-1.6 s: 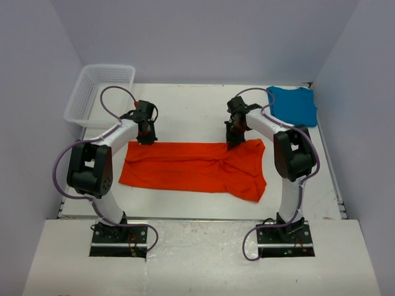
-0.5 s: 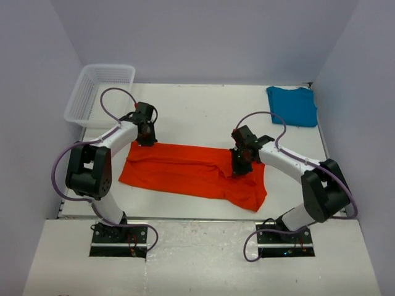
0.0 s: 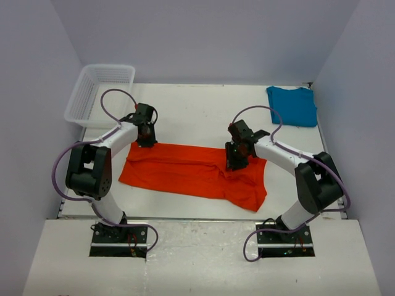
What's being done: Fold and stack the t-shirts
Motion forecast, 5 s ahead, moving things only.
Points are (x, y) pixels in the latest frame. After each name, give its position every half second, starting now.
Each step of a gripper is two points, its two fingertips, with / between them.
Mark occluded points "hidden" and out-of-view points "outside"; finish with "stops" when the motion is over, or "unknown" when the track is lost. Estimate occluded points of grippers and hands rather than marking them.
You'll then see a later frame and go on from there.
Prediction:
robot's left gripper: (152, 146)/(152, 146) (152, 146)/(152, 146) (153, 147)/(153, 147) (153, 148)/(153, 148) (153, 149)/(153, 149) (150, 148)/(150, 148) (149, 149)/(149, 149) (149, 149)/(149, 149) (149, 153)/(149, 153) (145, 150)/(145, 150) (142, 150)/(142, 150)
robot's right gripper: (226, 170)/(232, 170) (226, 176)/(233, 176) (224, 178)/(228, 177) (221, 178)/(221, 178) (212, 182)/(219, 181) (202, 161)/(209, 160) (192, 159)/(197, 158) (194, 164)/(198, 163) (198, 171)/(203, 169) (195, 158)/(200, 157) (223, 150)/(229, 150)

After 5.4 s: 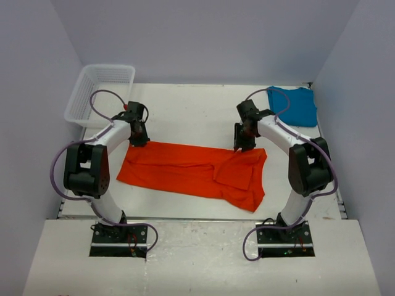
robot's left gripper: (144, 146)/(144, 146) (147, 143)/(147, 143) (148, 144)/(148, 144) (149, 145)/(149, 145) (151, 151)/(151, 151) (151, 153)/(151, 153) (148, 158)/(148, 158) (150, 163)/(150, 163) (151, 164)/(151, 164) (149, 158)/(149, 158) (143, 156)/(143, 156)
robot's right gripper: (235, 151)/(241, 151) (241, 165)/(244, 166) (239, 151)/(244, 152) (236, 149)/(236, 149) (230, 172)/(230, 172) (227, 176)/(227, 176) (219, 163)/(219, 163) (226, 143)/(226, 143) (226, 112)/(230, 112) (236, 162)/(236, 162) (233, 172)/(233, 172)

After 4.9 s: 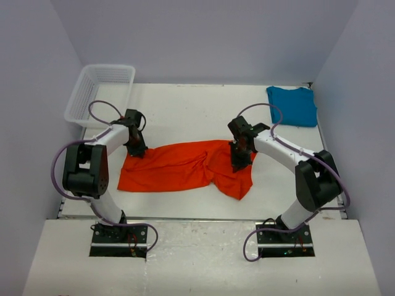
orange t-shirt: (191, 168) (191, 168) (191, 168) (191, 168) (186, 162) (186, 162) (186, 161) (186, 161) (186, 161) (185, 161) (180, 156)
robot's left gripper: (143, 157)/(143, 157) (147, 137)/(147, 137) (152, 154)/(152, 154) (151, 162)/(151, 162) (145, 157)/(145, 157) (145, 157)/(145, 157) (145, 157)/(145, 157) (144, 149)/(144, 149) (142, 138)/(144, 138) stops
robot's right gripper: (234, 171)/(234, 171) (230, 173)/(230, 173) (230, 176)/(230, 176) (228, 176)/(228, 176) (224, 169)/(224, 169) (230, 146)/(230, 146) (226, 147)/(226, 147) (225, 104)/(227, 104) (234, 157)/(234, 157) (234, 174)/(234, 174) (228, 160)/(228, 160)

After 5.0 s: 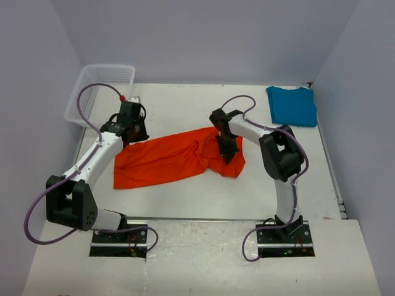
orange t-shirt: (180, 157) (181, 151) (181, 151) (181, 151) (180, 150) (173, 147) (160, 143) (157, 142) (156, 142) (155, 143) (163, 144)
robot's left gripper: (143, 137)/(146, 136) (143, 139)/(147, 138) (164, 135)/(166, 135) (202, 121)/(202, 121) (218, 133)/(218, 133) (211, 131)/(211, 131) (182, 116)/(182, 116) (176, 115)/(176, 115) (172, 114)/(172, 114) stops
robot's right gripper: (228, 163)/(228, 163) (235, 144)/(235, 144) (240, 129)/(240, 129) (241, 117)/(241, 117) (231, 152)/(231, 152) (219, 164)/(219, 164) (198, 165)/(198, 165) (160, 154)/(160, 154) (145, 162)/(145, 162) (144, 174)/(144, 174) (163, 174)/(163, 174)

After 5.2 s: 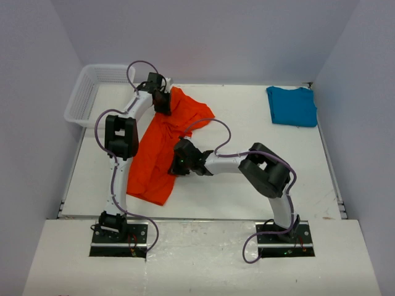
orange t-shirt: (166, 145) (178, 147) (196, 152) (193, 150) (190, 148) (191, 148) (195, 147) stops
robot's left gripper: (171, 115)/(171, 115) (179, 114)/(179, 114) (204, 122)/(204, 122) (198, 117)/(198, 117) (190, 113)/(190, 113) (198, 103)/(200, 103) (192, 96)/(196, 96) (163, 153)/(169, 152) (158, 180)/(165, 179) (160, 181)/(167, 180) (161, 182)/(168, 181)
robot's right gripper: (170, 173)/(170, 173) (188, 177)/(188, 177) (202, 181)/(202, 181) (203, 181)/(203, 181) (201, 179)/(201, 179) (203, 174)/(205, 175) (209, 168)/(225, 166) (222, 198)/(236, 198) (215, 203)/(228, 205) (211, 206)/(218, 207) (207, 203)/(213, 205)

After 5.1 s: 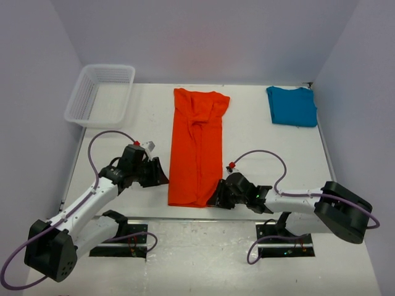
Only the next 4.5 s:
robot's left gripper: (161, 183)/(168, 182) (164, 188)/(172, 187) (166, 190)/(174, 188) (166, 192)/(173, 190) (166, 194)/(173, 193) (165, 203)/(173, 201) (169, 202)/(177, 200) (172, 202)/(176, 201) (173, 204)/(173, 204) (169, 208)/(169, 208)
robot's right gripper: (207, 204)/(211, 205) (212, 206)/(212, 206) (209, 204)/(216, 205) (214, 204)/(217, 206) (217, 206)/(217, 206) (216, 205)/(216, 205) (216, 206)/(216, 206) (217, 206)/(217, 206) (217, 206)/(217, 206) (219, 218)/(219, 218)

